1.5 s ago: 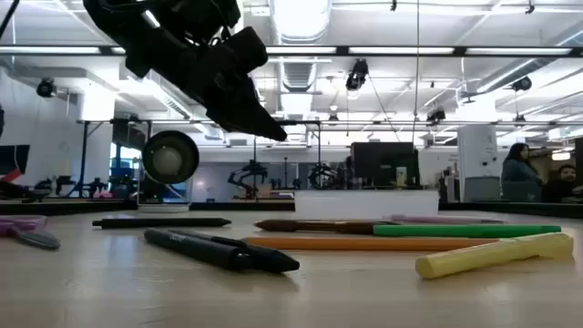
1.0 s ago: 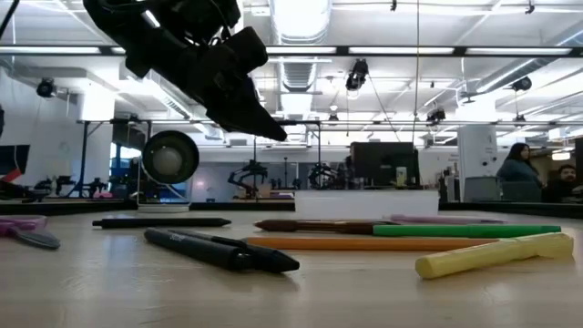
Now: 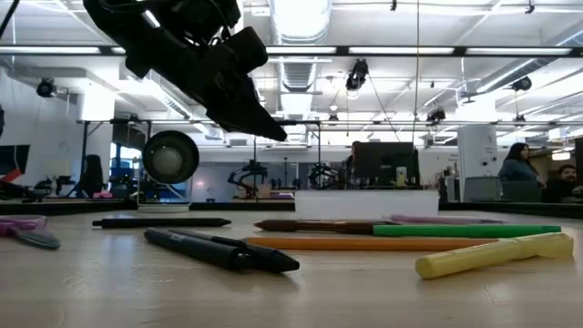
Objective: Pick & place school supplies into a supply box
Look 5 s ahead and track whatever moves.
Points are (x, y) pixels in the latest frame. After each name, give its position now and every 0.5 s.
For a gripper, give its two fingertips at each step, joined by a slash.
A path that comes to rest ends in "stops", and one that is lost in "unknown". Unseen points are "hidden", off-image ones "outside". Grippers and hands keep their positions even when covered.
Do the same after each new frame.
robot's left gripper: (284, 134)/(284, 134) (284, 134)/(284, 134) (300, 111)/(300, 111) (323, 9)/(323, 9) outside (302, 19)/(307, 7) (280, 59)/(286, 52) (244, 92)/(250, 87) (245, 93)/(250, 88) (242, 83)/(247, 76) (242, 82)/(247, 75)
robot's right gripper: outside outside outside outside outside outside/(405, 23) (423, 96)/(428, 105) (459, 150)/(467, 157) (471, 193)/(480, 195) (460, 215)/(469, 214) (466, 230)/(472, 227)

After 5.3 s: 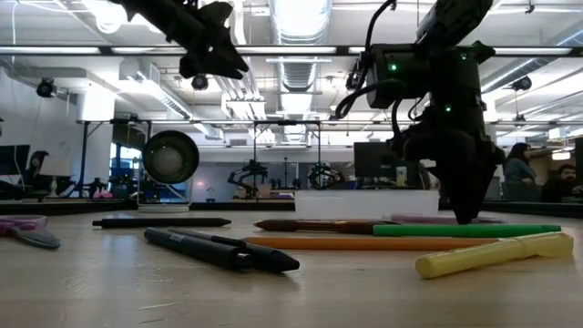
pink pen: (445, 220) (445, 219) (446, 148) (397, 149) (355, 159) (357, 202) hidden hidden hidden hidden hidden
robot's left gripper: (242, 78)/(247, 72) (243, 72)/(248, 66) (245, 70)/(250, 63) (246, 69)/(250, 61) (240, 11)/outside (237, 16)/(240, 2) (239, 17)/(242, 4) (238, 24)/(242, 11) (206, 94)/(208, 83) (156, 134)/(151, 117) (163, 164)/(156, 155)
robot's right gripper: (467, 229)/(470, 228) (469, 225)/(470, 225) (468, 148)/(469, 149) (402, 135)/(402, 135) (368, 165)/(367, 164) (370, 197)/(369, 197) (375, 176)/(375, 173) (406, 116)/(403, 122) (408, 145)/(407, 149) (409, 143)/(409, 146) (456, 162)/(451, 160)

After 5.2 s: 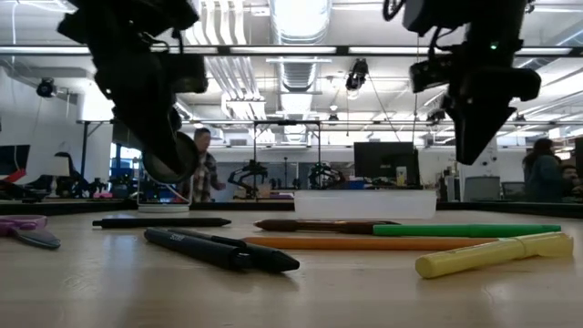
black pen: (161, 222) (161, 222) (168, 217) (204, 191) (330, 115) (352, 182) hidden hidden hidden hidden hidden
purple scissors: (22, 231) (22, 231) (22, 231) (22, 231) (22, 231) (22, 231) (22, 231) (22, 231) (22, 231) (22, 231) (62, 229)
black pen with white logo: (196, 248) (196, 248) (196, 248) (196, 248) (196, 248) (196, 248) (196, 248) (196, 248) (196, 248) (196, 248) (187, 241)
black pen: (239, 251) (239, 251) (239, 251) (239, 251) (239, 251) (239, 251) (239, 251) (239, 251) (239, 251) (239, 251) (211, 245)
orange pencil: (369, 243) (369, 243) (369, 243) (369, 243) (369, 243) (369, 243) (369, 243) (369, 243) (369, 243) (369, 243) (386, 241)
robot's left gripper: (181, 172)/(178, 166) (173, 223)/(167, 226) (157, 234)/(154, 235) (206, 188)/(206, 188) (330, 119)/(330, 119) (355, 180)/(356, 182) (291, 122)/(284, 119) (110, 132)/(79, 122) (65, 183)/(32, 183) (47, 228)/(15, 233) (29, 245)/(27, 245)
robot's right gripper: (467, 165)/(462, 162) (482, 161)/(478, 159) (469, 156)/(467, 155) (456, 120)/(456, 122) (461, 91)/(462, 93) (458, 91)/(461, 94) (443, 103)/(445, 105) (428, 125)/(428, 127) (404, 129)/(406, 132) (404, 126)/(406, 128) (423, 115)/(425, 116)

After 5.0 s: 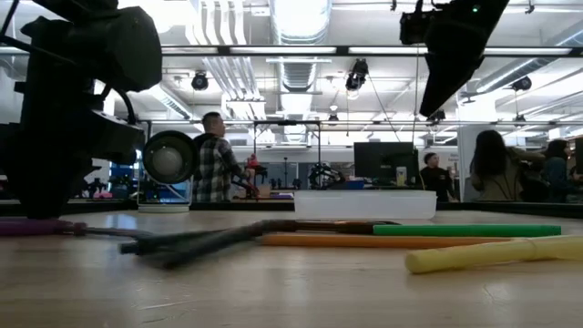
purple scissors: (62, 229) (171, 165) (311, 132) (341, 170) (344, 167) (373, 152) (360, 176) (338, 187) (329, 192) (319, 207) (319, 207)
translucent white supply box: (364, 204) (364, 204) (364, 204) (369, 203) (377, 203) (378, 204) (362, 204) (333, 204) (324, 205) stops
black pen with white logo: (187, 241) (228, 230) stops
orange pencil: (386, 241) (401, 241) stops
robot's left gripper: (29, 245)/(27, 245) (159, 167)/(159, 167) (282, 132)/(282, 132) (274, 199)/(274, 199) (320, 142)/(320, 142) (349, 163)/(349, 163) (323, 200)/(323, 200) (294, 194)/(294, 194) (287, 188)/(287, 188) (288, 178)/(289, 178) (320, 82)/(322, 80)
robot's right gripper: (423, 115)/(425, 116) (443, 83)/(445, 87) (468, 72)/(470, 77) (468, 65)/(472, 71) (464, 71)/(468, 75) (464, 71)/(468, 76) (464, 71)/(468, 76) (464, 72)/(469, 76) (466, 77)/(470, 81) (468, 83)/(473, 87) (468, 84)/(473, 87)

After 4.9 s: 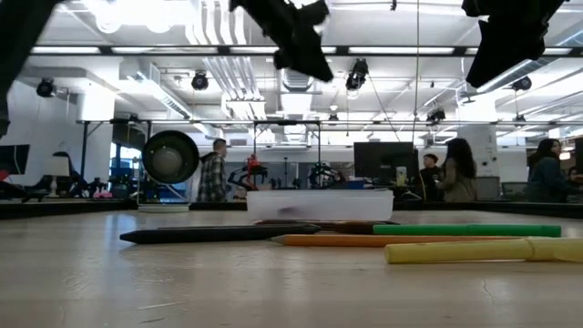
robot's left gripper: (328, 82)/(331, 80) (244, 129)/(246, 126) (210, 172)/(213, 169) (262, 112)/(265, 108) (264, 100)/(267, 96) (318, 139)/(320, 137) (360, 163)/(363, 161) (331, 201)/(334, 200) (328, 147)/(330, 145) (251, 140)/(250, 137) (249, 132)/(250, 128)
robot's right gripper: (468, 83)/(473, 87) (468, 84)/(472, 87) (467, 83)/(473, 87) (467, 83)/(472, 87) (468, 85)/(473, 88) (469, 93)/(474, 96) (469, 96)/(475, 99) (469, 96)/(475, 99) (469, 96)/(475, 99) (487, 103)/(489, 108) (476, 113)/(478, 116)

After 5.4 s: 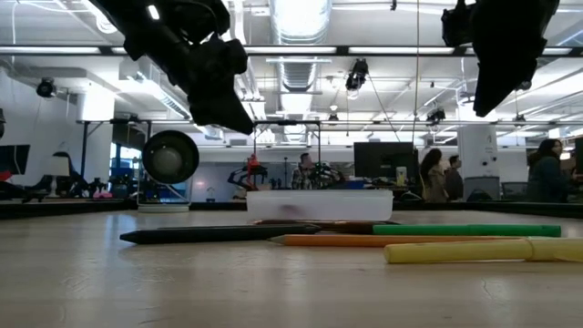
black pen: hidden hidden hidden hidden hidden hidden hidden hidden (345, 176) (331, 177) (312, 179)
purple scissors: (318, 205) (318, 205) (318, 205) (318, 205) (318, 205) (318, 205) (318, 204) (318, 203) (338, 185) (343, 178) (332, 186)
translucent white supply box: (320, 205) (320, 205) (320, 205) (320, 205) (320, 205) (320, 205) (319, 205) (318, 205) (338, 204) (344, 204) (335, 205)
robot's left gripper: (250, 131)/(251, 127) (274, 142)/(277, 136) (298, 157)/(295, 159) (297, 190)/(290, 193) (293, 194)/(288, 196) (297, 198)/(293, 201) (294, 212)/(289, 215) (290, 214)/(290, 214) (308, 179)/(307, 179) (288, 187)/(288, 187) (278, 159)/(278, 159)
robot's right gripper: (477, 113)/(479, 117) (477, 113)/(479, 117) (476, 113)/(479, 117) (477, 113)/(480, 117) (475, 113)/(477, 117) (474, 114)/(478, 118) (474, 114)/(478, 118) (474, 114)/(478, 118) (471, 114)/(475, 117) (468, 113)/(473, 117) (463, 113)/(468, 115)

